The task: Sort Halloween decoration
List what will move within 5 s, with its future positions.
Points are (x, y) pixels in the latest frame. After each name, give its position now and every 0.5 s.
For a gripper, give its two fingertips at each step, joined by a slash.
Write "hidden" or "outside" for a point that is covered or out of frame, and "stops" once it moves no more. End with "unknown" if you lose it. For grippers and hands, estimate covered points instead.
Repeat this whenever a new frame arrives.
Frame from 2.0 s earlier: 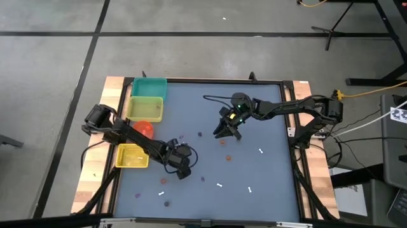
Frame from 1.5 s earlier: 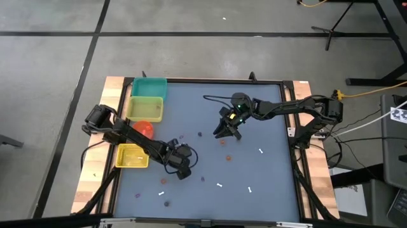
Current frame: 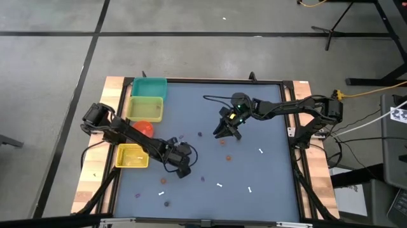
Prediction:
robot's left gripper: (187, 156)/(188, 159) (196, 145)/(196, 148) (191, 119)/(191, 122) (175, 93)/(176, 95) (163, 82)/(165, 84) (159, 80)/(163, 84) (158, 80)/(163, 84) (159, 79)/(164, 84) (167, 83)/(172, 89) (185, 97)/(188, 104) (193, 118)/(195, 125)
robot's right gripper: (215, 138)/(214, 134) (215, 138)/(214, 134) (215, 138)/(214, 134) (215, 138)/(214, 134) (215, 138)/(214, 134) (215, 136)/(214, 132) (214, 132)/(214, 128) (218, 123)/(218, 119) (224, 113)/(225, 109) (241, 101)/(244, 97) (249, 103)/(252, 99)

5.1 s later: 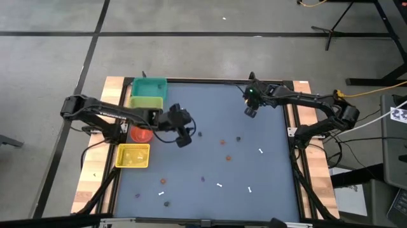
robot's left gripper: (193, 121)/(195, 128) (196, 130)/(198, 137) (196, 132)/(198, 139) (196, 132)/(198, 139) (196, 132)/(198, 139) (196, 132)/(198, 139) (196, 132)/(198, 139) (196, 132)/(198, 139) (196, 132)/(198, 139) (196, 132)/(198, 139) (199, 128)/(201, 135)
robot's right gripper: (250, 103)/(252, 98) (250, 103)/(253, 100) (250, 104)/(253, 101) (252, 105)/(256, 102) (251, 107)/(254, 104) (249, 108)/(253, 106) (249, 110)/(253, 107) (249, 109)/(253, 107) (249, 110)/(253, 108) (249, 110)/(252, 109) (241, 114)/(243, 113)

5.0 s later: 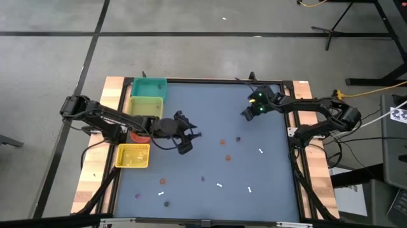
robot's left gripper: (199, 128)/(201, 135) (207, 123)/(208, 131) (210, 121)/(211, 129) (210, 119)/(211, 128) (210, 117)/(212, 126) stops
robot's right gripper: (241, 114)/(243, 113) (229, 116)/(229, 115) (220, 115)/(220, 113) (213, 116)/(213, 114) (212, 117)/(212, 115) (211, 119)/(211, 117) (211, 117)/(211, 115) (211, 119)/(211, 117) (205, 122)/(205, 120) stops

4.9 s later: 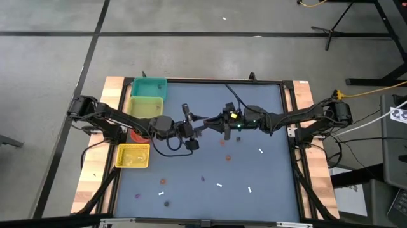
round black decoration: (200, 134) (200, 134) (200, 134) (201, 133) hidden (209, 121) stops
robot's left gripper: (209, 118)/(211, 124) (210, 120)/(210, 123) (210, 120)/(210, 123) (210, 120)/(210, 123) (209, 119)/(209, 122) (198, 133)/(199, 138) (194, 143)/(195, 151) (192, 146)/(193, 154) stops
robot's right gripper: (205, 124)/(205, 122) (205, 123)/(205, 121) (205, 123)/(205, 121) (205, 125)/(205, 121) (205, 129)/(205, 123) (212, 132)/(213, 126) (213, 130)/(216, 124) stops

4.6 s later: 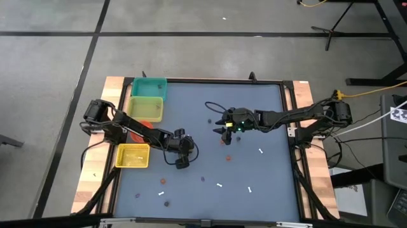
robot's left gripper: (191, 148)/(192, 152) (191, 148)/(192, 152) (191, 149)/(192, 151) (192, 149)/(192, 151) (190, 146)/(190, 148) (163, 136)/(163, 138) (142, 131)/(143, 133) (139, 129)/(140, 134) (142, 129)/(145, 134) (172, 133)/(174, 138) (182, 135)/(185, 139)

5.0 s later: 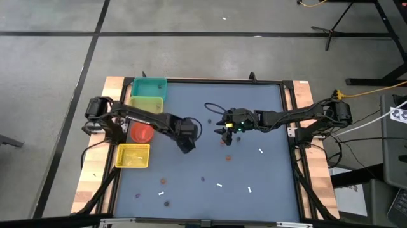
robot's left gripper: (182, 135)/(185, 139) (182, 131)/(185, 135) (182, 132)/(185, 136) (181, 134)/(184, 138) (181, 134)/(184, 138) (181, 135)/(183, 137) (182, 136)/(182, 136) (182, 136)/(182, 136) (182, 136)/(182, 136) (184, 133)/(184, 133) (173, 114)/(173, 114)

